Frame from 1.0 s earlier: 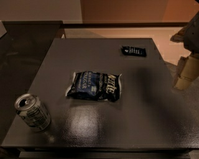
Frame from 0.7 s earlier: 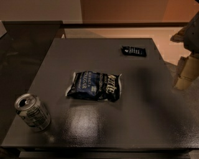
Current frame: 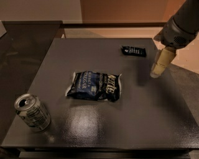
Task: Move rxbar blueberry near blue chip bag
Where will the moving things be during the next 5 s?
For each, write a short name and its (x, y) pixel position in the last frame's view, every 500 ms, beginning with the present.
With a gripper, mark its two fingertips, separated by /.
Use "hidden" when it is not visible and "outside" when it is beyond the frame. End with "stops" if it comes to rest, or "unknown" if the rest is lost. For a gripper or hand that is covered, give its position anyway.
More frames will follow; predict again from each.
robot gripper with tan fingers: (154, 76)/(155, 39) (146, 68)/(151, 37) (143, 60)/(152, 34) (140, 57)/(151, 33) (138, 56)/(150, 35) (136, 57)/(148, 37) (135, 59)/(145, 39) (134, 59)/(143, 42) (133, 58)/(139, 46) (134, 57)/(138, 47) (135, 54)/(137, 48)

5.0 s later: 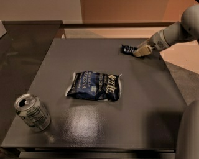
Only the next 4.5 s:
dark blue RXBAR blueberry bar: (133, 52) (133, 52) (133, 52) (134, 49) (135, 43) (131, 50) (128, 60) (125, 70) (124, 80) (125, 84)
robot gripper with tan fingers: (135, 54)/(137, 48) (135, 54)/(137, 48) (135, 54)/(137, 48) (136, 53)/(138, 45) (138, 48)/(140, 39) (135, 55)/(137, 45) (132, 64)/(133, 54) (130, 75)/(131, 64) (129, 84)/(129, 74) (128, 88)/(128, 76)

